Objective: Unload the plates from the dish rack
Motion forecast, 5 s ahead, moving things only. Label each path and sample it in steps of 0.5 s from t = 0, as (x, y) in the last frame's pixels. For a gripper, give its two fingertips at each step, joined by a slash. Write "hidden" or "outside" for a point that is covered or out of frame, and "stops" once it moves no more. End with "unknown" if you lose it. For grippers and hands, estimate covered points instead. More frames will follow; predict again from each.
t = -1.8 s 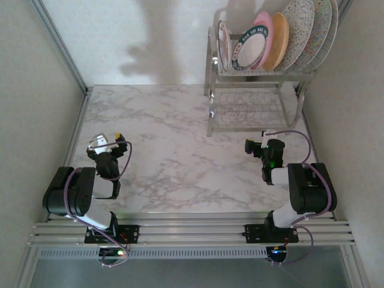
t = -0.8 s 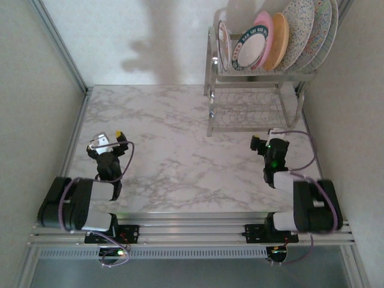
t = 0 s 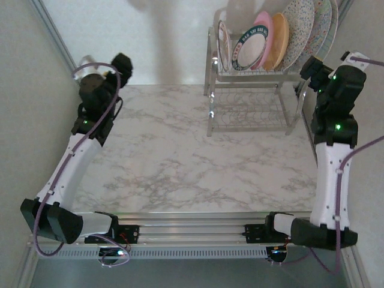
white plate with blue grid: (317, 31) (317, 31) (317, 31) (317, 31) (317, 31) (317, 31) (317, 31) (318, 30) (320, 28) (328, 22) (337, 18)
robot's left gripper: (108, 72)/(122, 56) (147, 77)/(166, 70) (155, 78)/(174, 73) (161, 70)/(178, 67) (172, 64)/(187, 64) (177, 65)/(192, 65) stops
robot's right gripper: (317, 60)/(344, 75) (314, 75)/(333, 80) (312, 68)/(329, 69) (316, 60)/(326, 60) (319, 54)/(327, 54) (316, 50)/(321, 50) (320, 48)/(322, 48) (322, 47)/(324, 48) (325, 47)/(326, 47) (331, 41)/(332, 41) (339, 36)/(341, 37)

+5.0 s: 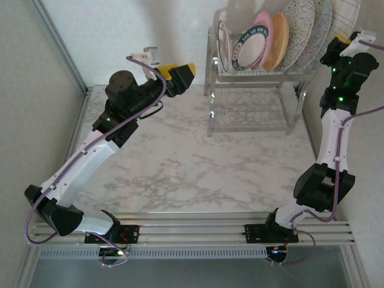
white plate with blue grid: (337, 18) (347, 19) (356, 21) (362, 24) (351, 31) (320, 35) (285, 32) (257, 26) (232, 19) (206, 25) (183, 55)
robot's left gripper: (178, 66)/(194, 66) (178, 65)/(194, 65) (182, 67)/(197, 67) (196, 73)/(209, 75) (205, 80)/(215, 80) (219, 80)/(228, 74) (231, 67)/(236, 58) (229, 56)/(231, 50) (220, 47)/(220, 46) (188, 30)/(188, 29) (146, 54)/(145, 53)
robot's right gripper: (339, 36)/(340, 37) (351, 31)/(353, 32) (359, 37)/(361, 38) (372, 43)/(374, 43) (360, 54)/(362, 55) (332, 61)/(333, 61) (298, 57)/(299, 58) (268, 48)/(268, 49) (260, 33)/(263, 44) (240, 5)/(245, 17) (211, 40)/(223, 44)

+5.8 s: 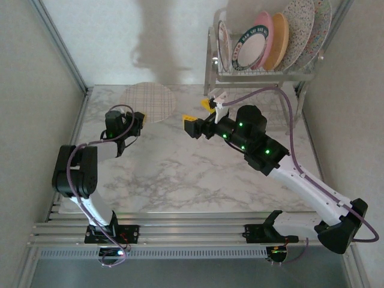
white plate with blue grid: (148, 103) (151, 108) (151, 108) (152, 110) stops
robot's left gripper: (145, 116)/(145, 115) (148, 119)/(148, 118) (147, 120)/(147, 119) (148, 121)/(148, 121) (147, 126)/(149, 117) (142, 132)/(146, 120) (137, 133)/(141, 119) (155, 106)/(162, 93) (164, 89)/(173, 80) (172, 76)/(180, 69) (172, 74)/(180, 68)
robot's right gripper: (183, 117)/(200, 103) (184, 116)/(202, 103) (184, 116)/(202, 103) (184, 116)/(202, 103) (186, 116)/(204, 104) (198, 106)/(220, 97) (272, 72)/(298, 76) (331, 50)/(348, 65) (323, 44)/(340, 51) (314, 47)/(327, 52) (306, 45)/(315, 48)

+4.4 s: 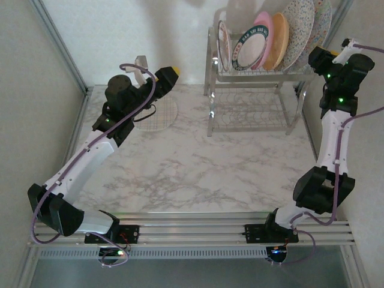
multicolored patterned plate: (310, 31) (309, 31) (309, 31) (310, 30) (314, 27) (322, 23) (331, 19) (341, 15) (348, 12) (316, 11) (233, 31)
robot's left gripper: (170, 77)/(178, 70) (172, 74)/(180, 68) (173, 74)/(181, 67) (172, 73)/(180, 67) (170, 68)/(177, 62) (167, 61)/(172, 57) (167, 62)/(171, 59) (170, 65)/(174, 62) (177, 69)/(180, 66) (181, 72)/(185, 68) (188, 73)/(191, 65)
robot's right gripper: (317, 48)/(329, 53) (307, 44)/(317, 47) (306, 45)/(311, 46) (310, 45)/(312, 45) (315, 42)/(317, 42) (323, 35)/(325, 36) (333, 31)/(335, 31) (346, 27)/(348, 28) (362, 22)/(365, 23) (324, 25)/(325, 25) (249, 42)/(250, 43)

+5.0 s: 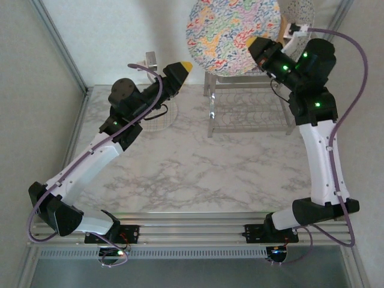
multicolored patterned plate: (233, 31) (212, 40) (204, 41) (180, 42) (157, 72) (146, 104) (148, 109) (150, 111) stops
robot's left gripper: (187, 73)/(191, 65) (187, 74)/(191, 67) (188, 67)/(188, 67) (174, 65)/(175, 64) (143, 89)/(143, 88) (139, 123)/(139, 123) (143, 126)/(143, 125) (146, 124)/(146, 123) (147, 123)/(147, 123) (148, 122)/(148, 122) (147, 124)/(148, 117)
robot's right gripper: (248, 42)/(249, 43) (229, 50)/(230, 51) (222, 53)/(222, 54) (220, 56)/(227, 62) (218, 88)/(232, 83) (209, 113)/(224, 102) (205, 116)/(222, 102) stops

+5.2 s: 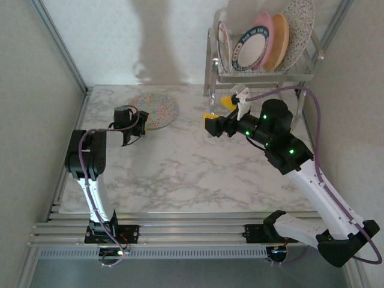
robot's left gripper: (147, 125)/(148, 116) (145, 128)/(148, 119) (143, 131)/(146, 121) (138, 126)/(141, 114) (141, 102)/(145, 89) (155, 86)/(162, 77) (162, 72)/(168, 66) (163, 67)/(169, 62) (163, 66)/(169, 62) (163, 67)/(170, 62) (162, 63)/(168, 59)
robot's right gripper: (204, 115)/(220, 102) (204, 115)/(221, 101) (206, 112)/(223, 100) (223, 94)/(244, 87) (300, 44)/(326, 54) (305, 36)/(325, 45) (302, 31)/(317, 37) (299, 34)/(310, 37) (297, 35)/(300, 36) (297, 35)/(298, 35) (299, 33)/(301, 34)

